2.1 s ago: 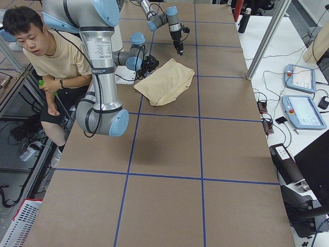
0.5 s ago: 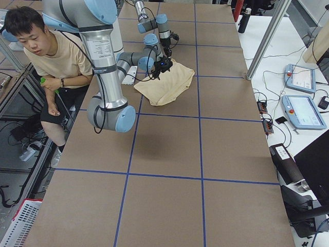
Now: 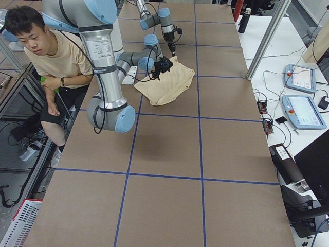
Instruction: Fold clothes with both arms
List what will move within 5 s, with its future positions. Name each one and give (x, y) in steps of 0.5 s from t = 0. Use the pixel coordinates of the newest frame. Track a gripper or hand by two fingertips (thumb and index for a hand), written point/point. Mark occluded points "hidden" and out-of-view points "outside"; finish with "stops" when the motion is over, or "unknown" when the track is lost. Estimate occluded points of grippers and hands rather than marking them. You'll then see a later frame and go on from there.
pale yellow shirt: (166, 82) (172, 79) (179, 75) (185, 72) stops
robot's left gripper: (174, 57)/(174, 57) (194, 56)/(194, 56) (209, 57)/(209, 57) (210, 54)/(212, 55) (209, 52)/(211, 53) (209, 51)/(211, 53) (209, 51)/(210, 53) (209, 51)/(210, 53) (209, 51)/(210, 53) (208, 51)/(210, 53) (205, 48)/(207, 49)
robot's right gripper: (169, 72)/(160, 80) (170, 72)/(161, 80) (172, 72)/(163, 80) (171, 71)/(162, 78) (169, 73)/(159, 79) (167, 76)/(158, 81) (166, 78)/(157, 83) (165, 79)/(157, 84) (162, 81)/(160, 82) (162, 78)/(162, 78) (162, 78)/(162, 78)

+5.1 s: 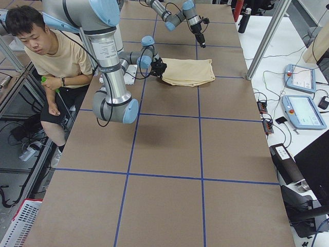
pale yellow shirt: (186, 72) (186, 72) (185, 72) (185, 72) (185, 72) (183, 72) (179, 71) (174, 71) (170, 71) (167, 71) (166, 72)
robot's left gripper: (203, 48)/(205, 49) (180, 49)/(183, 49) (163, 56)/(166, 56) (160, 58)/(163, 59) (158, 60)/(160, 60) (158, 60)/(159, 61) (159, 59)/(159, 59) (152, 52)/(152, 52) (149, 48)/(149, 48) stops
robot's right gripper: (162, 78)/(162, 78) (161, 77)/(161, 77) (160, 77)/(160, 77) (160, 77)/(160, 77) (160, 77)/(160, 77) (160, 77)/(160, 77) (160, 77)/(160, 77) (154, 76)/(154, 76) (145, 74)/(145, 74) (140, 73)/(139, 73) (139, 73)/(139, 73)

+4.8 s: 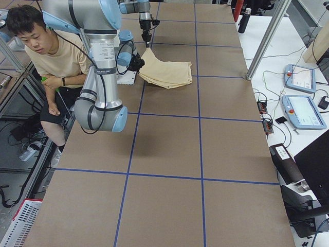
pale yellow shirt: (164, 72) (168, 73) (172, 74) (175, 74) (177, 74) (179, 74) (181, 74) stops
robot's left gripper: (148, 48)/(148, 48) (146, 49)/(147, 49) (161, 49)/(161, 49) (178, 53)/(178, 53) (187, 52)/(187, 52) (190, 54)/(190, 54) (197, 55)/(198, 55) (200, 51)/(202, 52) (202, 45)/(203, 46) (203, 37)/(204, 38) (202, 34)/(203, 35)
robot's right gripper: (139, 73)/(139, 73) (143, 73)/(143, 73) (162, 72)/(161, 72) (174, 75)/(174, 75) (183, 76)/(183, 77) (189, 78)/(188, 78) (199, 80)/(195, 82) (210, 77)/(201, 83) (204, 74)/(195, 81) (192, 69)/(185, 75) (183, 72)/(183, 73)

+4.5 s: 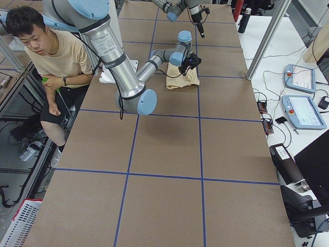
robot's left gripper: (203, 37)/(203, 38) (202, 34)/(203, 35) (202, 34)/(203, 35) (202, 33)/(203, 35) (203, 28)/(203, 30) (203, 12)/(202, 14) outside outside outside outside outside
robot's right gripper: (191, 69)/(185, 75) (183, 73)/(183, 73) (192, 77)/(192, 77) (205, 80)/(205, 80) (213, 86)/(213, 86) (210, 104)/(210, 104) (191, 133)/(191, 133) (177, 147)/(177, 147) (176, 145)/(176, 145) (176, 143)/(177, 146) (176, 139)/(176, 153)

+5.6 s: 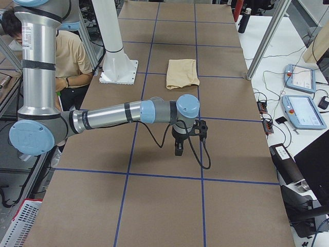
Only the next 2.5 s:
hand on the left: (50, 82)/(48, 87) (50, 86)/(49, 92) (50, 89)/(50, 96) (50, 86)/(50, 92) (50, 82)/(50, 88) (49, 86)/(50, 93)
hand on the right: outside outside (64, 113)/(61, 116) (66, 108)/(63, 112) (68, 103)/(64, 108) (67, 106)/(64, 110)

